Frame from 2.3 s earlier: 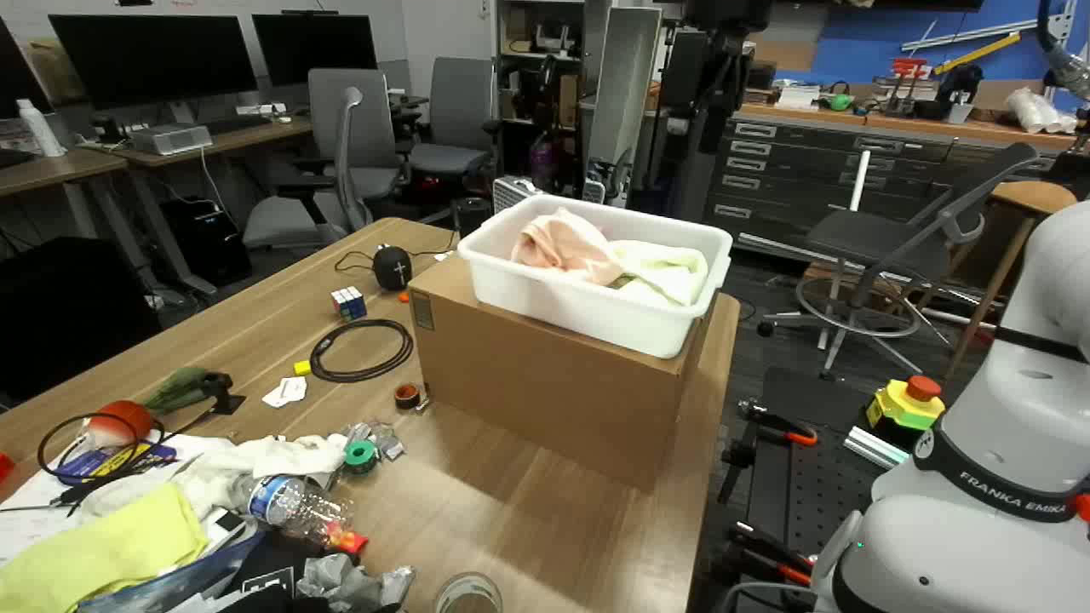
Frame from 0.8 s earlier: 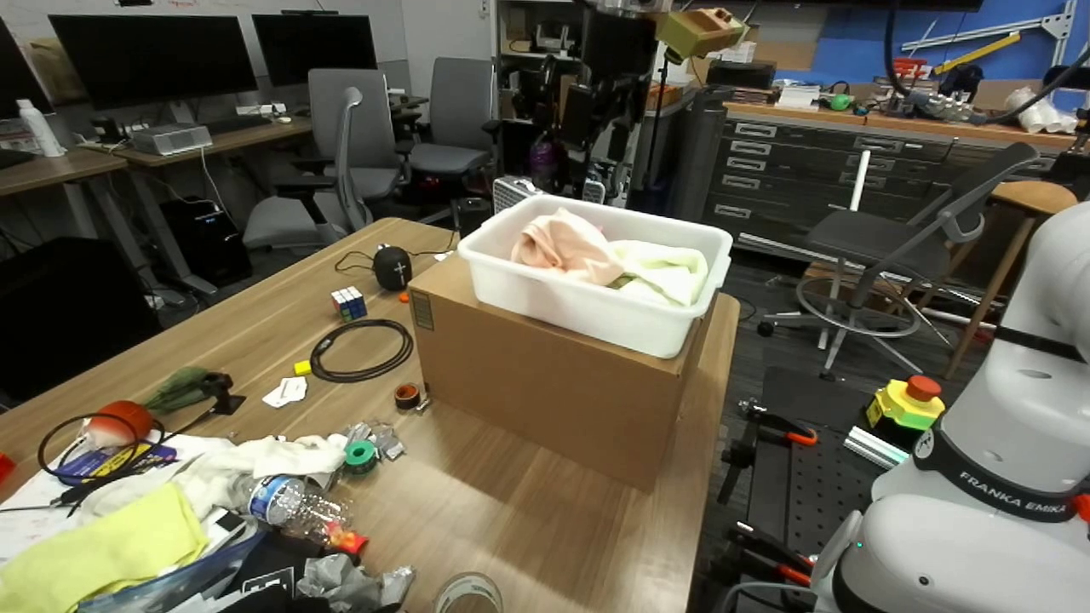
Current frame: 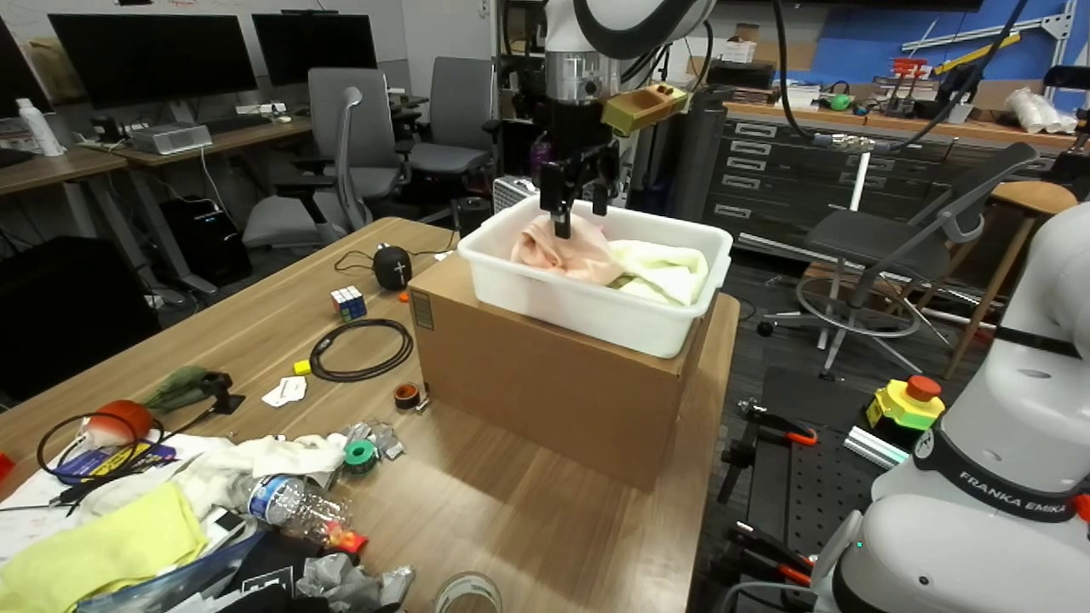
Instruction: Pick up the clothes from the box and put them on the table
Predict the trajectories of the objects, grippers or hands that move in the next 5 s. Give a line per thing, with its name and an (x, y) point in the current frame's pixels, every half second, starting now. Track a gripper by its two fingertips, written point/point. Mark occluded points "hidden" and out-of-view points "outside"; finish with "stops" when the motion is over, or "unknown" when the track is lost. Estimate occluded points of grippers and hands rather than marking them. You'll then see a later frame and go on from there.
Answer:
peach cloth: (565, 250) (567, 252) (567, 254) (566, 254) (558, 245) (556, 205) (554, 153) (558, 117) (545, 112) (489, 202) (463, 262)
gripper: (597, 214)/(564, 236) (597, 230)/(564, 253) (590, 244)/(574, 255) (579, 252)/(576, 254) (572, 247)/(568, 248) (567, 179)/(563, 179) (565, 74)/(561, 73) outside outside (475, 48)/(472, 51) (454, 144)/(452, 149)

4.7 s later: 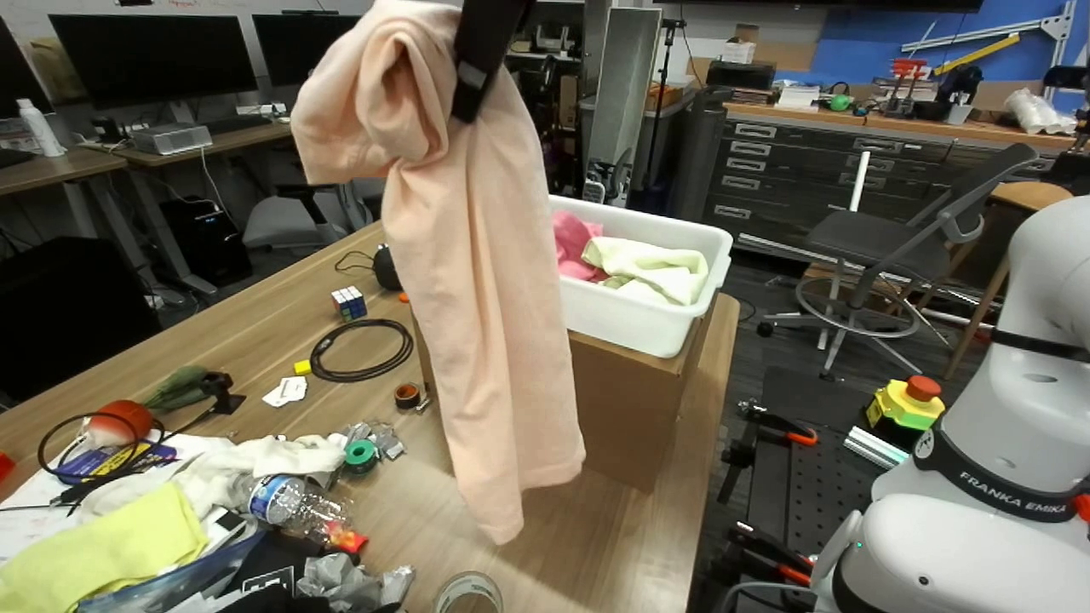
peach cloth: (463, 243) (464, 291) (479, 516) stops
gripper: (459, 103)/(457, 107) (465, 158)/(460, 174) (488, 123)/(473, 167) (564, 105)/(531, 134) (632, 163)/(594, 186) (656, 218)/(615, 240) (664, 247)/(623, 269) (659, 254)/(620, 276) (652, 262)/(618, 286) (638, 274)/(622, 286) (621, 270)/(618, 272)

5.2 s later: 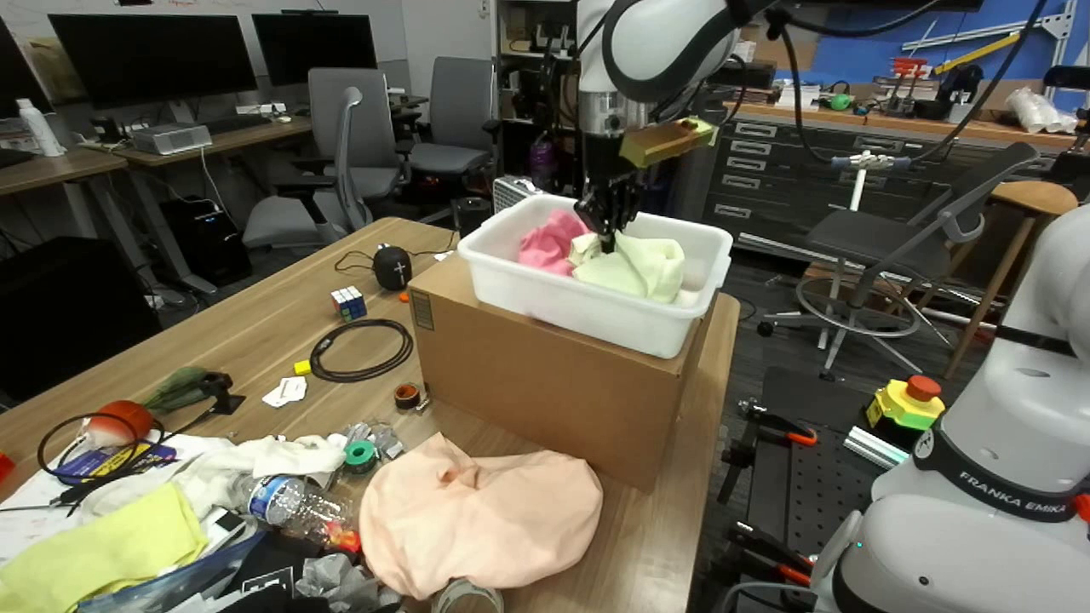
light green towel: (632, 267) (617, 219) (603, 171) (583, 129) (540, 164) (513, 278) (515, 461) (521, 555) stops
gripper: (613, 252)/(609, 254) (609, 155)/(604, 155) (605, 62)/(600, 61) (583, 4)/(578, 2) (529, 45)/(525, 46) (494, 181)/(492, 187) (494, 251)/(493, 272) (511, 180)/(503, 225) (570, 90)/(540, 114) (597, 117)/(561, 133) (579, 145)/(541, 159)

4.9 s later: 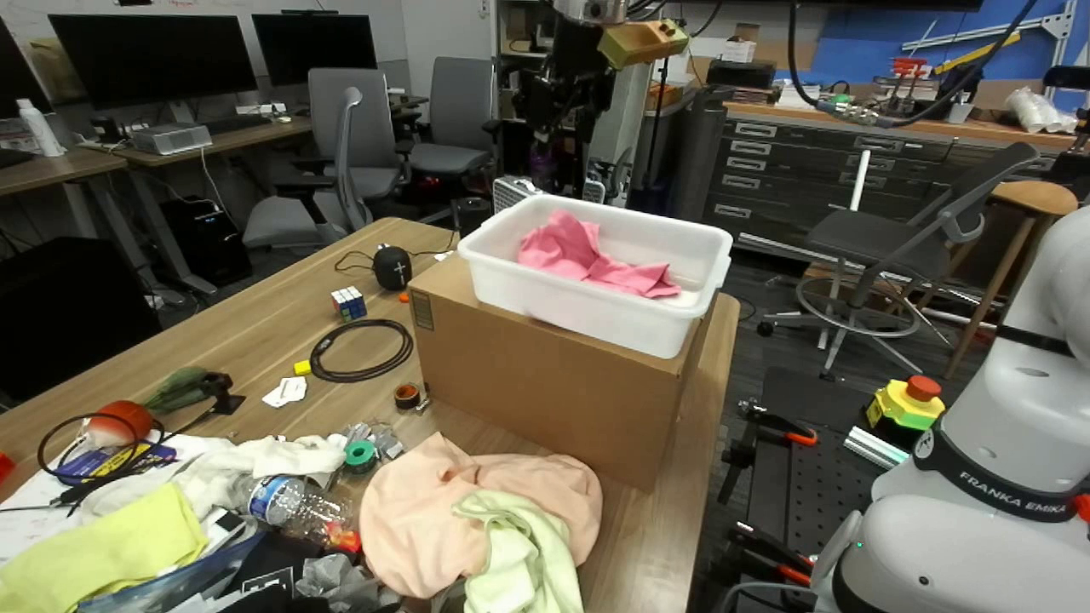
pink cloth: (588, 261) (588, 261) (588, 261) (588, 261) (588, 261) (589, 262) (592, 267) (591, 269) (588, 267) (572, 259) (557, 213)
gripper: (582, 140)/(545, 155) (572, 186)/(533, 198) (584, 223)/(545, 237) (586, 240)/(547, 256) (579, 240)/(539, 255) (580, 246)/(541, 262) (581, 256)/(542, 273) (572, 263)/(548, 273) (559, 265)/(556, 266) (550, 251)/(546, 252) (549, 163)/(544, 163)

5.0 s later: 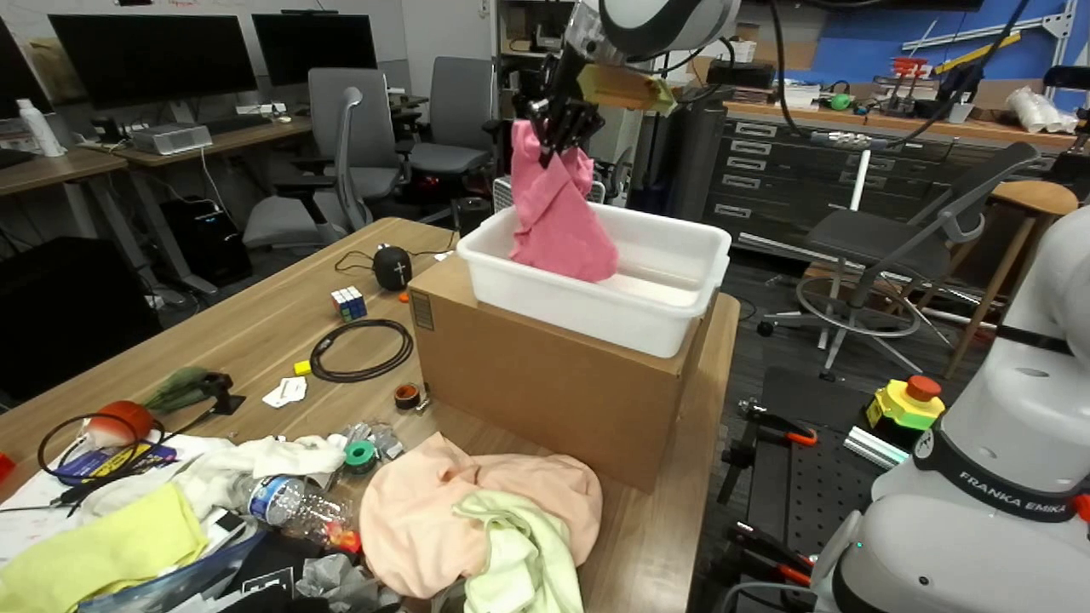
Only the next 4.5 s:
pink cloth: (557, 213) (556, 144) (538, 129) (502, 182) (499, 336) (516, 529) stops
gripper: (549, 163)/(544, 163) (553, 83)/(548, 81) (528, 66)/(523, 65) (470, 108)/(465, 109) (475, 189)/(472, 196) (498, 201)/(495, 243) (537, 162)/(524, 207) (653, 135)/(642, 171) (715, 124)/(709, 160) (709, 105)/(697, 135)

